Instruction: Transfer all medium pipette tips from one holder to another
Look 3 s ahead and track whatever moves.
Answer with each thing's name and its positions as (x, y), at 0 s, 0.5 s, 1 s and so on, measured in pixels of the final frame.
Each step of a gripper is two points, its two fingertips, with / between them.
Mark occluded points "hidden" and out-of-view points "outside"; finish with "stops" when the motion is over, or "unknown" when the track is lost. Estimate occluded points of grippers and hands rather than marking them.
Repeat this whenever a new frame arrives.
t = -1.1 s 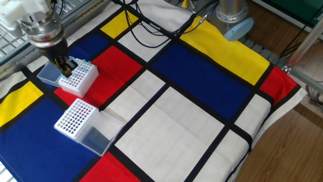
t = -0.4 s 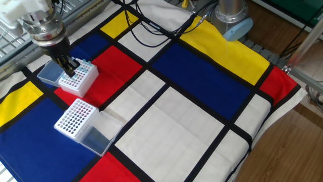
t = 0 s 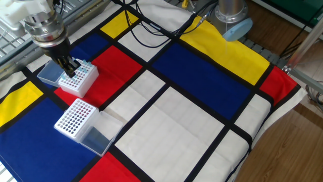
black robot gripper: (71, 77)/(74, 75) (72, 79)/(75, 76) (71, 80)/(75, 77) (65, 86)/(69, 82) (54, 105)/(58, 103) (42, 127)/(47, 126) (35, 141)/(41, 140)

